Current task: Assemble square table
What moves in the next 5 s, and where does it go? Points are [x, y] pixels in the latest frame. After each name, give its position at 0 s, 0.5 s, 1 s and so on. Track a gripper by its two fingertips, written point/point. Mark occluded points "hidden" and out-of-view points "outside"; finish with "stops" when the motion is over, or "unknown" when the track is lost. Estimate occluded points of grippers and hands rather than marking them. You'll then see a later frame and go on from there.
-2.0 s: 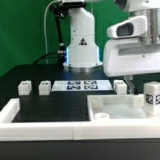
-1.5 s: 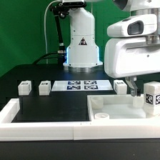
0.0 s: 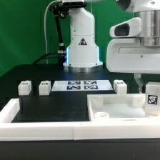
gripper: [147, 93]/outside [148, 93]/outside [145, 92]/outside [144, 93]/outside [142, 95]/outside [144, 96]/outside [146, 95]/outside [150, 95]/[159, 93] [149, 94]/outside [148, 94]/outside [148, 93]/outside

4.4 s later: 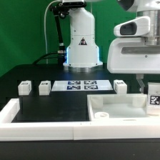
gripper: [148, 94]/outside [148, 93]/outside [146, 93]/outside [141, 92]/outside [140, 94]/outside [139, 95]/outside [139, 94]/outside [141, 94]/[159, 91] [145, 93]/[156, 92] [144, 93]/[158, 92] [146, 92]/outside

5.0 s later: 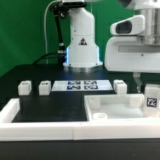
gripper: [146, 92]/outside [150, 91]/outside [150, 91]/outside [145, 90]/outside [142, 93]/outside [142, 95]/outside [145, 96]/outside [153, 95]/outside [151, 95]/outside [148, 95]/outside [146, 94]/[159, 96]

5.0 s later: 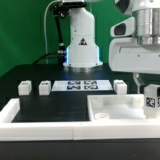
white table leg with tags: [152, 101] [152, 101] [153, 101] [154, 101] [154, 101] [154, 101] [154, 101] [154, 101] [153, 101] [149, 101] [142, 101]
white square tabletop: [124, 111] [124, 111] [124, 111] [123, 110] [123, 110] [123, 110] [123, 110] [123, 110] [123, 110] [120, 110] [116, 108]
gripper: [146, 94]/[159, 96] [146, 94]/[157, 96] [149, 93]/[155, 95] [151, 92]/[153, 95] [149, 91]/[159, 97] [146, 91]/outside [140, 93]/outside [139, 94]/outside [147, 94]/outside [145, 94]/[159, 95] [136, 93]/[150, 95]

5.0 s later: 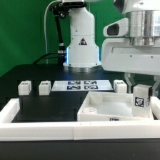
gripper: [136, 93]/[150, 95] [132, 92]/[157, 96] [131, 73]/[159, 75] [132, 77]/outside [123, 79]/[152, 80] [121, 80]/[149, 80] [118, 80]/[144, 79] [117, 81]/[143, 80] [117, 79]/[141, 78] [117, 79]/[139, 78] [117, 79]/[138, 78]

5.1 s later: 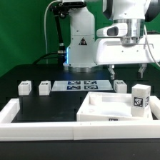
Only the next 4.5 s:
gripper: [117, 79]/[137, 78] [115, 79]/[135, 78] [115, 79]/[135, 78] [116, 80]/[135, 78] [116, 79]/[136, 77] [110, 80]/[129, 79] [106, 81]/[126, 80] [105, 82]/[124, 82] [104, 82]/[124, 82] [103, 81]/[123, 80]

